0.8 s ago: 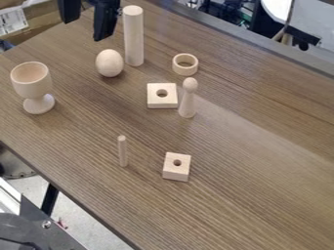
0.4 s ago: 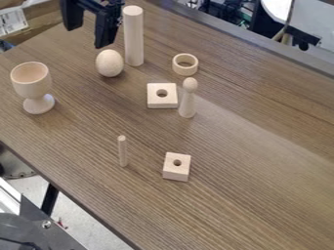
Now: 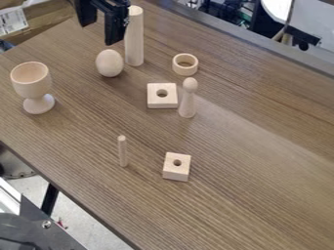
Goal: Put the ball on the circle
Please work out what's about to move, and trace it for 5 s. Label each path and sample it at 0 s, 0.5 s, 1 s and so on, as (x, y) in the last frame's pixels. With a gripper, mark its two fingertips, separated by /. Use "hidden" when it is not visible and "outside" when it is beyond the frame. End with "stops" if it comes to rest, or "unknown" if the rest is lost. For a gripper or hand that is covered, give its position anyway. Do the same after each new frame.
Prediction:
wooden ball: (110, 63) (110, 63) (110, 63) (109, 63) (108, 62) (103, 58) hidden hidden hidden (174, 14) (174, 24)
black robot gripper: (87, 26)/(111, 44) (87, 36)/(113, 53) (86, 44)/(114, 58) (85, 49)/(114, 63) (87, 58)/(114, 69) (84, 58)/(109, 68) outside outside outside (157, 8)/(176, 23) (157, 18)/(176, 33)

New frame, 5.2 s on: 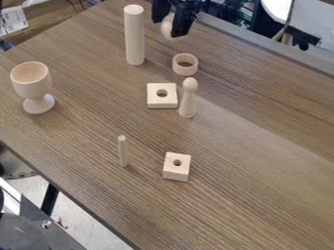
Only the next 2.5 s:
wooden ball: (174, 28) (175, 33) (175, 42) (181, 45) (183, 49) (184, 51)
black robot gripper: (157, 22)/(176, 37) (158, 28)/(177, 42) (159, 37)/(177, 51) (165, 40)/(184, 54) (167, 43)/(186, 59) (167, 44)/(188, 61)

